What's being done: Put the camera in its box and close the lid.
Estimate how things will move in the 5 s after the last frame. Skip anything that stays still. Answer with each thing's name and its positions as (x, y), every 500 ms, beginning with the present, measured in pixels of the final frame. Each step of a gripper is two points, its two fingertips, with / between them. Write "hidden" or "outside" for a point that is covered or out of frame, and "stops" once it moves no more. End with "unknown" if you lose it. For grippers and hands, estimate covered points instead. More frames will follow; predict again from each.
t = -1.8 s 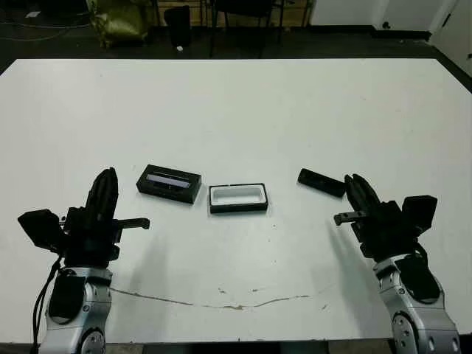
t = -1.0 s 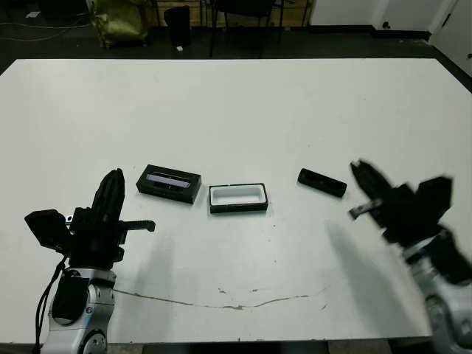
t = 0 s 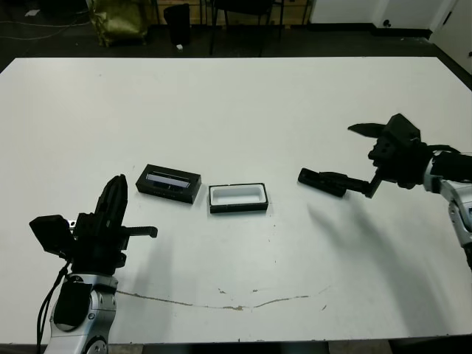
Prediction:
small black camera: (322, 182) (322, 182) (322, 182) (322, 182) (320, 181) (318, 180) (297, 150) (273, 140) (249, 157) (244, 166) (240, 177)
right gripper: (319, 173)/(347, 128) (316, 185)/(337, 144) (315, 194)/(335, 154) (313, 199)/(331, 162) (308, 192)/(322, 167) (304, 185)/(312, 172) (283, 159)/(289, 141) (260, 151)/(264, 131) (239, 169)/(240, 147) (234, 179)/(235, 156) (231, 189)/(231, 167)

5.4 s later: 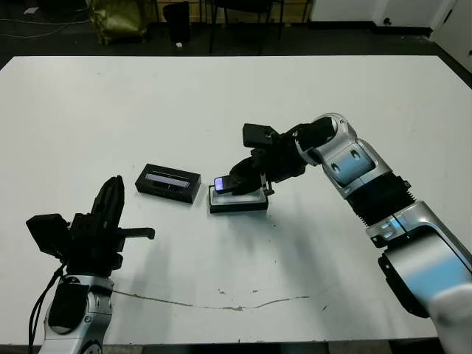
small black camera: (240, 181) (239, 187) (238, 189) (238, 190) (237, 192) stops
right gripper: (232, 194)/(230, 173) (231, 199)/(229, 178) (231, 201)/(229, 180) (231, 202)/(228, 181) (230, 203)/(227, 182) (229, 204)/(226, 183) (231, 213)/(225, 179) (233, 222)/(224, 175) (261, 210)/(259, 175) (295, 193)/(304, 177) (323, 182)/(339, 180)

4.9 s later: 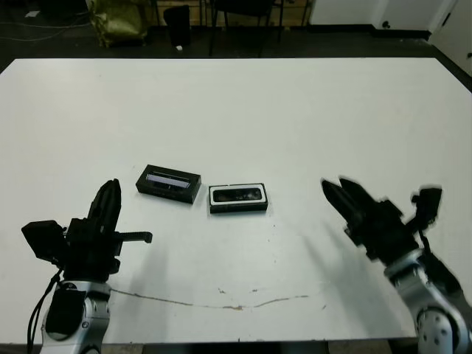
left gripper: (111, 181)/(117, 179) (91, 153)/(97, 152) (119, 112)/(125, 117) (141, 122)/(145, 128) (154, 132)/(154, 146) (163, 142)/(156, 170) (172, 153)/(157, 193) (173, 150)/(155, 190) (174, 149)/(153, 189) (175, 154)/(154, 195) (174, 159)/(154, 198)
right gripper: (322, 180)/(339, 178) (330, 192)/(338, 190) (332, 187)/(339, 186) (338, 187)/(346, 185) (340, 187)/(347, 185) (338, 187)/(345, 186) (336, 188)/(343, 187) (335, 194)/(341, 192) (334, 200)/(340, 198) (336, 205)/(343, 203) (339, 206)/(345, 205)

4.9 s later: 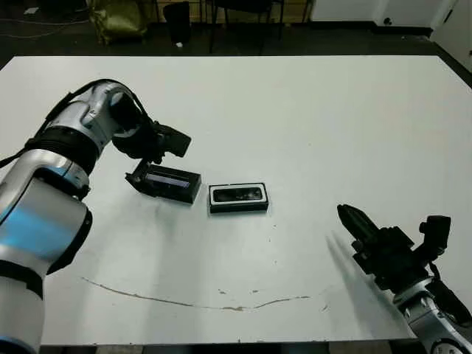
black box lid: (169, 184) (169, 184) (169, 184) (171, 182) (173, 180) (171, 181) (169, 178) (174, 164) (197, 167) (218, 174) (227, 179)
left gripper: (175, 159)/(155, 197) (171, 163)/(152, 201) (170, 164)/(151, 202) (167, 166)/(152, 196) (162, 171)/(153, 191) (157, 175)/(150, 195) (150, 178)/(145, 200) (154, 166)/(153, 189) (174, 168)/(172, 191) (194, 177)/(190, 198) (202, 181)/(198, 203)
right gripper: (338, 206)/(344, 204) (341, 208)/(348, 207) (344, 211)/(351, 209) (348, 214)/(355, 212) (349, 217)/(356, 215) (345, 219)/(352, 218) (336, 218)/(342, 217) (329, 219)/(335, 218) (324, 219)/(331, 218) (320, 220)/(327, 219) (320, 222)/(326, 220)

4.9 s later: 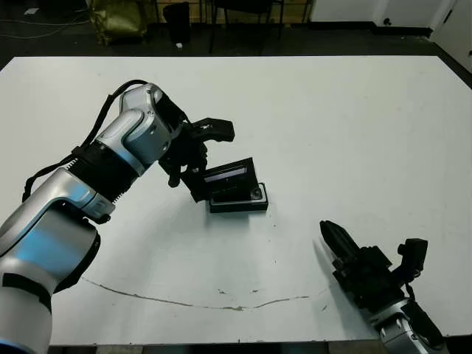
black box lid: (226, 179) (233, 181) (233, 184) (229, 186) (226, 187) (225, 187) (228, 188) (232, 189) (237, 189) (239, 191) (241, 193)
left gripper: (201, 181)/(197, 202) (207, 184)/(204, 206) (208, 187)/(204, 209) (206, 189)/(202, 210) (203, 190)/(199, 211) (203, 191)/(199, 211) (206, 191)/(202, 211) (210, 191)/(205, 211) (214, 190)/(208, 210) (217, 192)/(211, 211) (221, 194)/(213, 213)

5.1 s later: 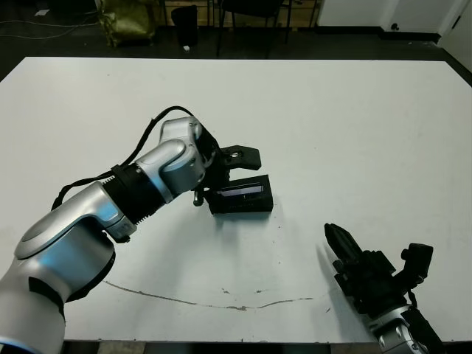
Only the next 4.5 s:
left gripper: (221, 194)/(214, 213) (225, 194)/(217, 214) (234, 193)/(224, 217) (259, 187)/(242, 230) (263, 188)/(247, 231) (271, 188)/(260, 231) (280, 188)/(274, 232) (289, 189)/(291, 236) (294, 185)/(306, 235) (288, 180)/(310, 223)
right gripper: (325, 224)/(332, 223) (325, 225)/(332, 223) (325, 226)/(331, 224) (323, 227)/(330, 226) (325, 225)/(331, 224) (326, 226)/(332, 225) (327, 226)/(333, 226) (329, 224)/(336, 223) (341, 216)/(348, 215) (340, 209)/(347, 209)

